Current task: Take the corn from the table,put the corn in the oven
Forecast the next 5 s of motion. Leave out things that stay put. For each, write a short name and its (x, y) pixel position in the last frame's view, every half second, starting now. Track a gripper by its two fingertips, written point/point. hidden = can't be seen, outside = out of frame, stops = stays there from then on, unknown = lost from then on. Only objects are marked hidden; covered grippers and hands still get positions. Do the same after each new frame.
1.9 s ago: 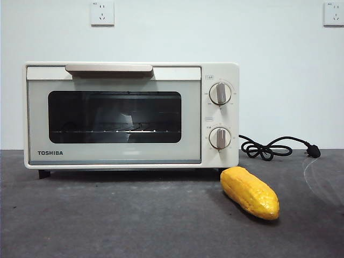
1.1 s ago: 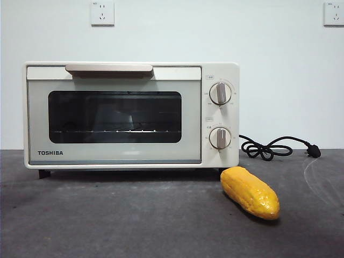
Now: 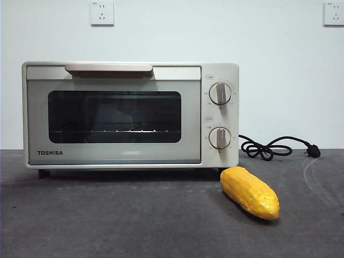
yellow corn cob: (250, 193) (250, 193) (250, 193) (250, 193) (250, 193) (250, 193) (250, 193) (251, 194) (234, 161) (208, 74) (226, 3)
left gripper: outside outside outside outside outside outside outside outside outside (80, 17)/(85, 15) (100, 45)/(104, 42)
right gripper: outside (254, 10)/(298, 49) (226, 89)/(278, 111) (220, 141)/(272, 153) (220, 171)/(271, 178) (226, 177)/(264, 182) (231, 185)/(266, 185) (236, 196)/(265, 189) (221, 168)/(248, 156) (189, 97)/(221, 89) outside

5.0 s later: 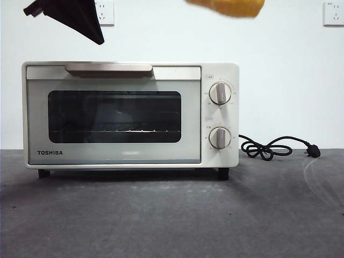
yellow corn cob: (226, 3) hidden hidden hidden hidden hidden hidden (101, 6) (90, 26) (103, 83) (106, 109)
oven door with glass window: (114, 115) (114, 115) (114, 115) (114, 115) (110, 115) (104, 165) (103, 174) stops
left gripper: (99, 44)/(104, 42) (104, 57)/(109, 55) (106, 66)/(110, 64) (103, 66)/(107, 65) (91, 75)/(95, 73) (80, 76)/(87, 75) outside outside outside outside outside
right gripper: outside outside outside outside outside outside outside outside (81, 41)/(105, 33) (102, 97)/(112, 81) (109, 123)/(117, 102)

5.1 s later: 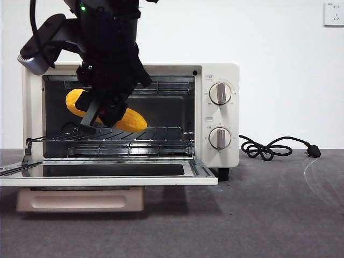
yellow corn cob: (106, 111) (109, 123) (107, 124) (106, 124) (106, 124) (106, 124) (106, 124) (106, 124) (106, 124) (110, 118) (115, 116)
oven door with glass window: (103, 174) (103, 174) (103, 174) (103, 174) (103, 174) (103, 174) (103, 174) (103, 174) (103, 174) (105, 145) (110, 118)
left gripper: outside outside outside outside outside outside outside outside outside (15, 144)/(17, 140) (16, 98)/(18, 94)
right gripper: (109, 125)/(117, 104) (110, 130)/(121, 102) (115, 121)/(128, 89) (109, 96)/(126, 63) outside outside outside outside outside outside outside

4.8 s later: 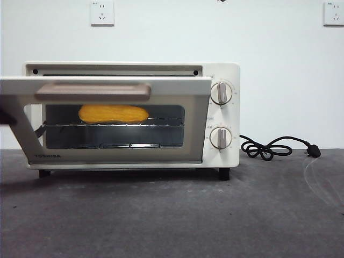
yellow corn cob: (113, 114) (117, 119) stops
oven door with glass window: (108, 119) (113, 116) stops
left gripper: (15, 125)/(17, 121) (18, 52)/(20, 48) (7, 29)/(9, 25) outside outside outside outside outside outside outside outside
right gripper: outside (220, 2)/(225, 3) (223, 2)/(227, 4) (227, 4)/(232, 7) (230, 5)/(235, 8) (231, 6)/(236, 9) (231, 6)/(236, 9) (231, 6)/(236, 9) (231, 6)/(236, 9) (235, 9)/(240, 12) (237, 10)/(242, 13)

